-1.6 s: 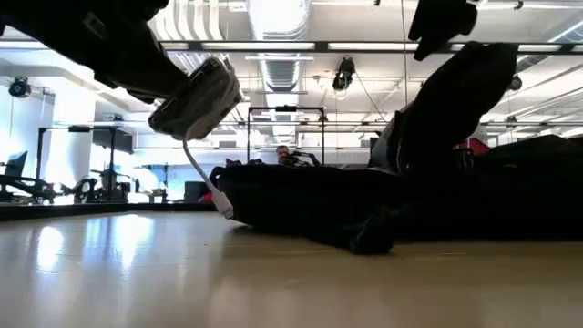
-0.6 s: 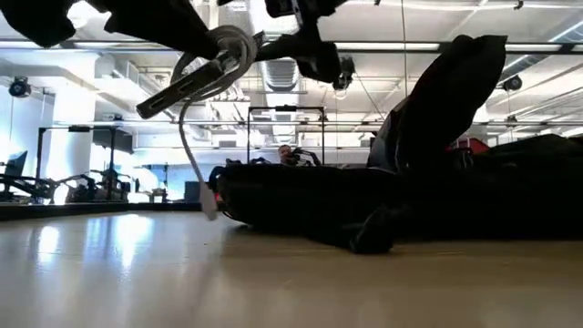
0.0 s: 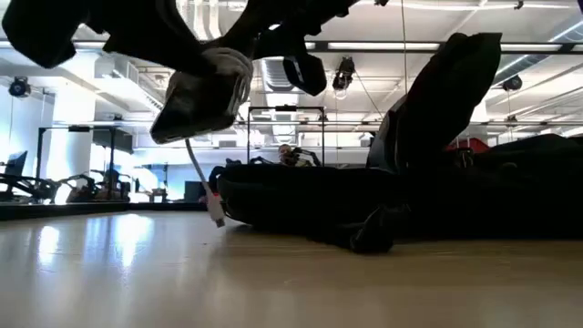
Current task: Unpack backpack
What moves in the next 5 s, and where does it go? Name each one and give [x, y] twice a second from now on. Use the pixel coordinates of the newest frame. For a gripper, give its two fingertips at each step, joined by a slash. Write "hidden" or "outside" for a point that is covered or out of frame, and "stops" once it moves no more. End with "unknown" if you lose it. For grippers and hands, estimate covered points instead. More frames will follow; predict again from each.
black power bank: [200, 98] [210, 107] [220, 115] [225, 109] [223, 82] [217, 63] [210, 46] [218, 36] [187, 66] [96, 134] [53, 191]
white charging cable: [220, 91] [223, 103] [226, 116] [227, 116] [224, 99] [227, 127] [232, 166] [234, 201] [231, 219] stops
left gripper: [217, 67]/[208, 77] [208, 72]/[199, 81] [199, 76]/[189, 85] [187, 70]/[182, 83] [172, 50]/[178, 71] [184, 85]/[182, 99] [202, 133]/[189, 137] [201, 145]/[185, 145] [151, 88]/[140, 93] [104, 51]/[95, 59] [113, 77]/[104, 81]
right gripper: [199, 46]/[219, 66] [206, 60]/[219, 68] [213, 74]/[220, 71] [217, 70]/[221, 61] [218, 39]/[224, 31] [217, 22]/[223, 17] [215, 8]/[221, 6] [222, 0]/[228, 0] [193, 24]/[200, 22] [114, 84]/[121, 83] [71, 146]/[77, 153]

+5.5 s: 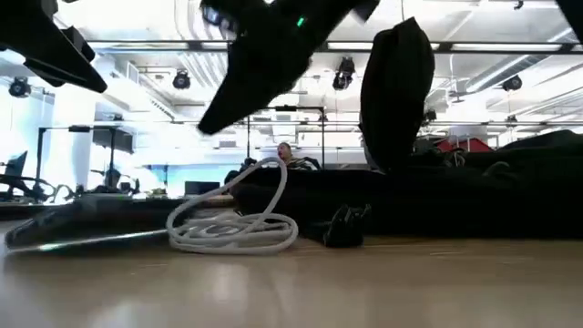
white charging cable: [233, 218] [219, 210] [205, 202] [185, 203] [163, 206] [140, 203] [129, 199] stops
black backpack: [422, 185] [420, 186] [418, 187] [417, 187] [416, 188] [415, 189] [420, 187] [437, 184] [447, 181] [449, 179] [451, 175]
left gripper: [107, 87]/[99, 91] [110, 103]/[103, 107] [113, 119]/[107, 123] [122, 152]/[115, 154] [132, 188]/[125, 190] [174, 158]/[168, 160] [273, 108]/[267, 113] [380, 105]/[372, 111] [435, 105]/[427, 112] [453, 94]/[445, 101] [469, 59]/[461, 66]
right gripper: [200, 128]/[209, 133] [184, 122]/[192, 127] [169, 116]/[176, 121] [256, 86]/[270, 90] [369, 51]/[390, 51] [418, 30]/[438, 31] [408, 30]/[425, 32] outside outside outside outside

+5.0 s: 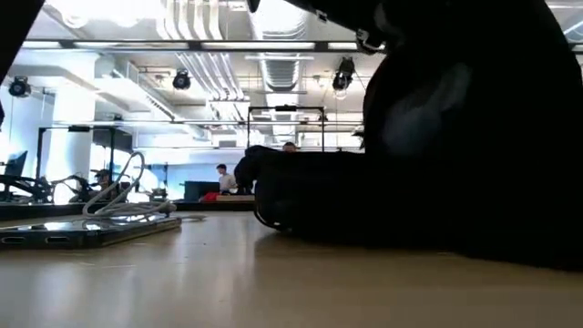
black backpack: [451, 175] [453, 182] [453, 184] [454, 185] [459, 190] [463, 193] [462, 194] [460, 195] stops
left gripper: [469, 59]/[461, 66] [454, 48]/[448, 57] [487, 137]/[479, 144] [501, 142]/[492, 149] [456, 125]/[449, 132] [412, 159]/[402, 164] [364, 197]/[348, 199] [341, 203]/[324, 203] [345, 199]/[329, 199] [347, 199]/[331, 198] [341, 215]/[319, 214]
right gripper: outside [519, 114]/[530, 114] [530, 150]/[541, 150] [522, 160]/[533, 160] [539, 178]/[549, 178] [548, 187]/[559, 187] [546, 187]/[557, 187] [544, 186]/[555, 186] stops

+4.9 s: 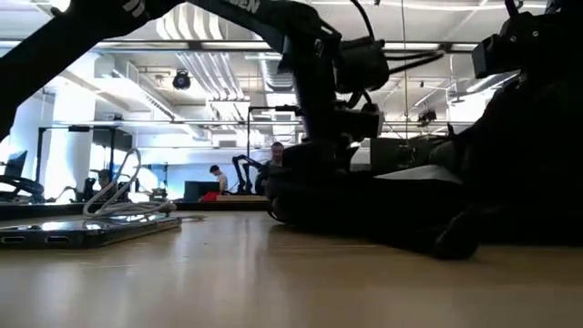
black backpack: [455, 195] [457, 195] [457, 195] [457, 195] [454, 190] [428, 160] [394, 162] [410, 175] [406, 184] stops
mesh pouch with green trim: [421, 190] [429, 189] [432, 189] [432, 189] [416, 180] [349, 139] [315, 104] [295, 93] [259, 80] [232, 83] [213, 92]
left gripper: [341, 215]/[319, 214] [341, 213]/[319, 212] [349, 207]/[327, 206] [356, 201]/[343, 201] [355, 181]/[348, 181] [321, 90]/[317, 92] [305, 37]/[300, 39] [302, 30]/[297, 32] outside outside outside
right gripper: [539, 185]/[550, 185] [544, 185]/[555, 185] [546, 185]/[557, 185] [547, 185]/[558, 185] [548, 176]/[559, 176] [519, 74]/[526, 78] [460, 76]/[467, 79] [437, 56]/[446, 60] [406, 20]/[414, 25] outside outside

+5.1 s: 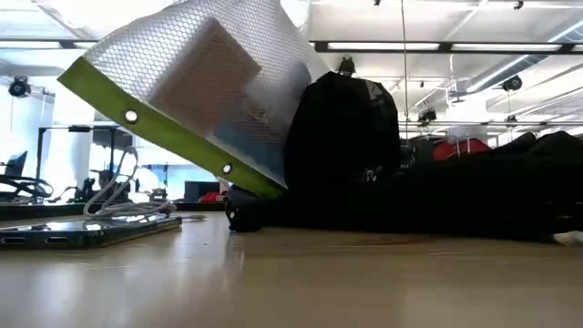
black backpack: [406, 182] [406, 182] [409, 182] [417, 183] [421, 184] [419, 186] [416, 186] [413, 186] [411, 187] stops
mesh pouch with green trim: [211, 93] [200, 100] [194, 104] [220, 113] [230, 128] [232, 129] [231, 102] [229, 75] [246, 54] [293, 41] [293, 111]
left gripper: outside outside outside [184, 2]/[179, 7] [184, 9]/[179, 15] [200, 7]/[193, 14] outside outside outside outside [181, 17]/[181, 55]
right gripper: outside [277, 27]/[286, 36] [272, 27]/[282, 35] [276, 39]/[283, 43] [279, 43]/[286, 47] [271, 36]/[277, 40] [260, 34]/[266, 35] [248, 33]/[256, 30] [241, 32]/[250, 27] outside [307, 74]/[314, 66]

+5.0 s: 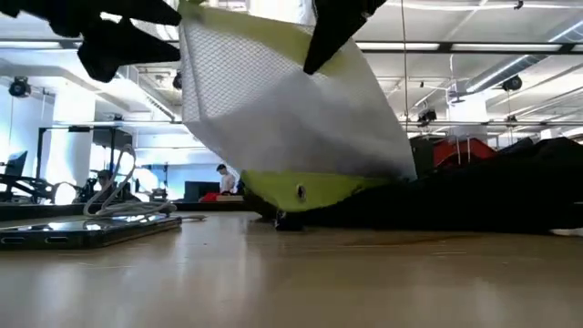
mesh pouch with green trim: [293, 111] [293, 120] [290, 117] [211, 62] [220, 77] [228, 92] [219, 95] [206, 95] [199, 95] stops
left gripper: [181, 17]/[181, 55] [206, 23]/[189, 60] [228, 46]/[211, 51] outside outside outside outside outside outside outside outside
right gripper: [307, 74]/[314, 66] [302, 87]/[310, 79] [300, 81]/[307, 75] outside outside [325, 54]/[332, 47] outside outside outside outside outside

